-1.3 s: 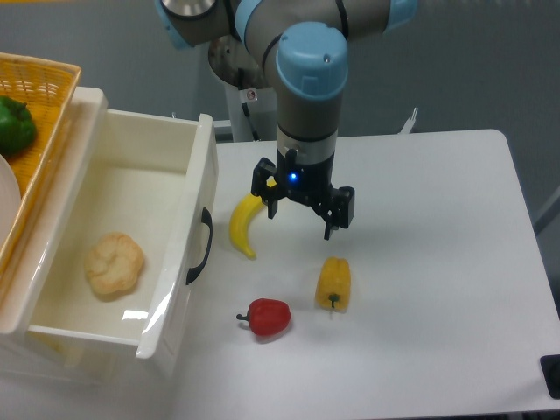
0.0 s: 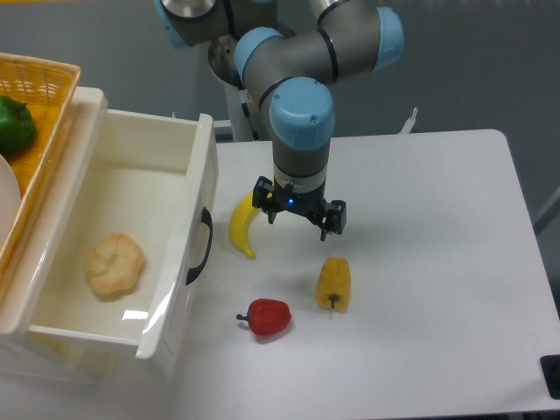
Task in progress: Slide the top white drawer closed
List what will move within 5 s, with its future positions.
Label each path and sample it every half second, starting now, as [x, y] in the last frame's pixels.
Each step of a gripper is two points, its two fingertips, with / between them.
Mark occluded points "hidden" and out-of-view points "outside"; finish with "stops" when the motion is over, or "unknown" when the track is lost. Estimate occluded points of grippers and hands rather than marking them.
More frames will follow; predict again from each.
white drawer with black handle: [128, 238] [128, 238] [128, 238] [128, 238] [128, 238] [127, 238] [124, 237] [122, 237] [109, 236] [92, 233] [77, 230]
round bread roll: [114, 264] [114, 264] [114, 264] [114, 264] [114, 264] [113, 264] [110, 264] [108, 263] [93, 262] [75, 258] [65, 256]
gripper: [319, 234]/[271, 218] [313, 239]/[267, 225] [302, 258]/[254, 249] [293, 266]/[245, 256] [291, 271]/[243, 261] [282, 274]/[234, 263] [276, 274]/[228, 262] [268, 274]/[220, 262] [255, 275]/[207, 261] [234, 273]/[186, 257] [217, 273]/[169, 255]

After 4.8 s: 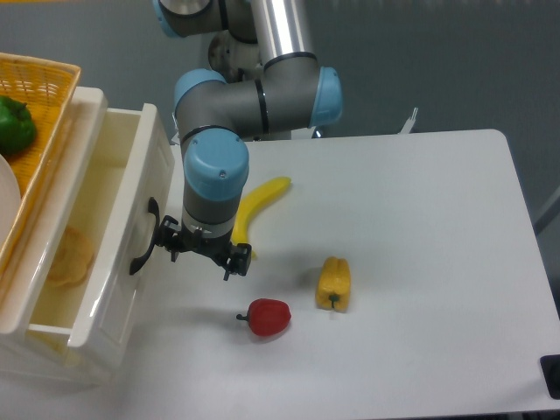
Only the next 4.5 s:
white drawer with black handle: [82, 231] [71, 229] [61, 228] [54, 227] [51, 226] stops
gripper: [223, 274]/[175, 256] [208, 272]/[160, 253] [199, 271]/[152, 251] [191, 269]/[144, 249] [184, 267]/[138, 246] [200, 270]/[153, 251] [237, 272]/[188, 255] [286, 265]/[238, 246] [344, 250]/[297, 229] [381, 245]/[337, 220]

